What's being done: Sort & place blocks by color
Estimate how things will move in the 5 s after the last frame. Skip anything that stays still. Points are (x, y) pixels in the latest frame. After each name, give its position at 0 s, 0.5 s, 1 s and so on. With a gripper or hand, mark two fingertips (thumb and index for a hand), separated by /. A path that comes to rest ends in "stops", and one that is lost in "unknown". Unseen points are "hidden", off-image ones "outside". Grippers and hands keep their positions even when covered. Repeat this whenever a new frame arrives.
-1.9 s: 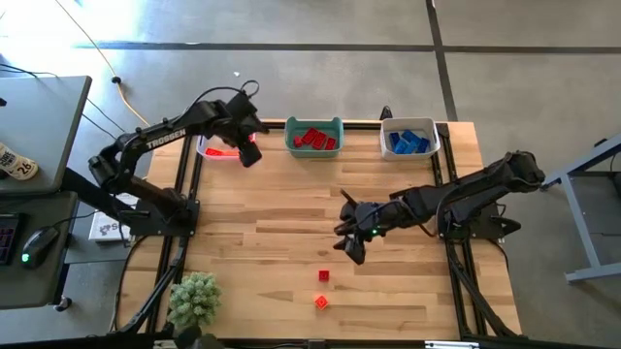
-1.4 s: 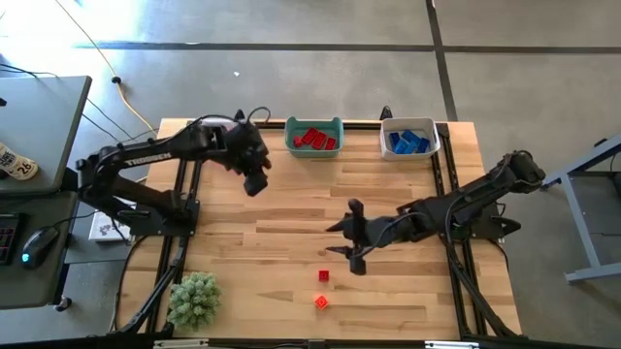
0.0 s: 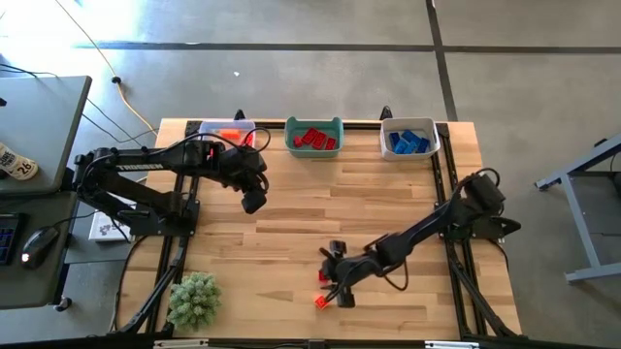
red block: (323, 275) (323, 275) (323, 275) (322, 274) (317, 260) (311, 209) (322, 157) (324, 138) (323, 142) stops
robot's left gripper: (262, 183)/(266, 192) (261, 181)/(266, 191) (261, 181)/(266, 191) (261, 181)/(266, 191) (261, 181)/(266, 191) (266, 185)/(269, 195) (275, 189)/(277, 201) (278, 189)/(278, 202) (282, 192)/(280, 205) (296, 202)/(291, 217) (308, 247)/(297, 262)
robot's right gripper: (322, 288)/(320, 273) (323, 283)/(322, 269) (325, 281)/(324, 267) (325, 281)/(325, 270) (320, 272)/(320, 266) (307, 211)/(311, 205) (321, 146)/(327, 144) (322, 144)/(328, 142) (317, 140)/(326, 139) (317, 145)/(325, 141) (318, 151)/(327, 147)

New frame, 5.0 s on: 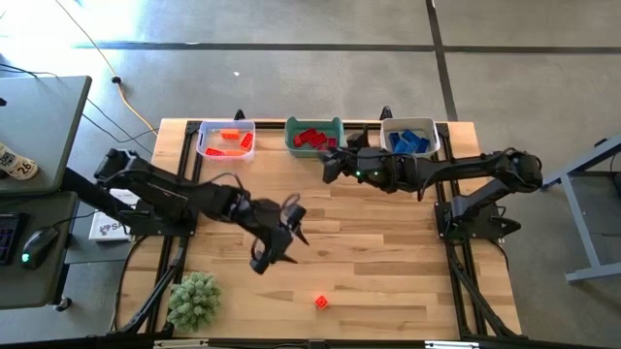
orange block: (321, 302) (321, 302) (321, 302) (321, 302) (321, 302) (321, 302) (321, 302) (323, 288) (329, 252) (336, 215) (331, 168)
robot's left gripper: (308, 247)/(297, 262) (318, 284)/(305, 297) (320, 300)/(307, 311) (323, 300)/(311, 312) (324, 298)/(312, 309) (325, 295)/(314, 307) (324, 299)/(314, 309) (323, 300)/(317, 305) (329, 266)/(325, 272) (337, 215)/(334, 221) (332, 167)/(331, 173)
robot's right gripper: (318, 151)/(327, 147) (320, 147)/(330, 143) (321, 150)/(330, 147) (321, 152)/(330, 148) (321, 152)/(330, 148) (321, 152)/(330, 148) (321, 151)/(331, 148) (320, 153)/(330, 150) (322, 150)/(331, 147) (331, 126)/(341, 126) (335, 114)/(342, 115)

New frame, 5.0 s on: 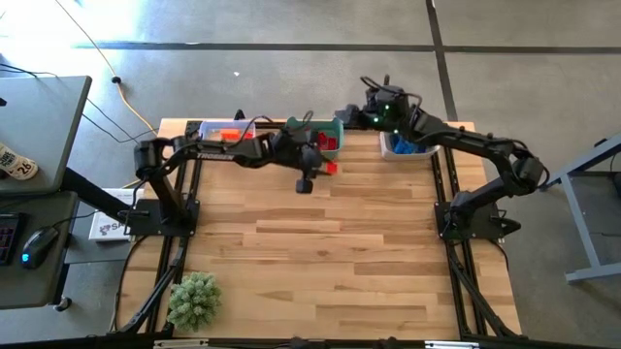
orange block: (331, 168) (331, 137) (335, 133) (336, 131) (326, 128) hidden hidden hidden hidden hidden (231, 148)
human hand: outside (277, 346)/(282, 335) (280, 347)/(286, 339) (278, 347)/(285, 338) (266, 344)/(271, 331) (225, 340)/(229, 322) (177, 344)/(175, 331) outside outside outside outside
robot's left gripper: (332, 167)/(331, 173) (330, 136)/(331, 142) (336, 131)/(337, 138) (335, 130)/(337, 137) (331, 128)/(333, 134) (292, 114)/(295, 120) (244, 116)/(247, 121) (234, 122)/(239, 129) (233, 127)/(238, 134) (228, 132)/(233, 140) (245, 144)/(251, 152)
robot's right gripper: (335, 114)/(342, 115) (338, 122)/(343, 124) (334, 133)/(339, 135) (336, 137)/(339, 137) (337, 130)/(344, 130) (342, 123)/(349, 122) stops

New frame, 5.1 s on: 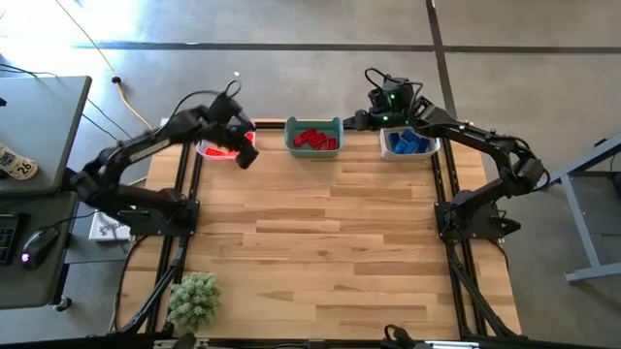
robot's left gripper: (252, 145)/(257, 154) (256, 165)/(260, 176) (248, 185)/(249, 197) (249, 191)/(250, 202) stops
robot's right gripper: (344, 122)/(350, 122) (328, 126)/(333, 125) (319, 141)/(320, 137) (386, 142)/(386, 129) (406, 171)/(404, 157) (397, 195)/(394, 183) (390, 192)/(390, 181) stops

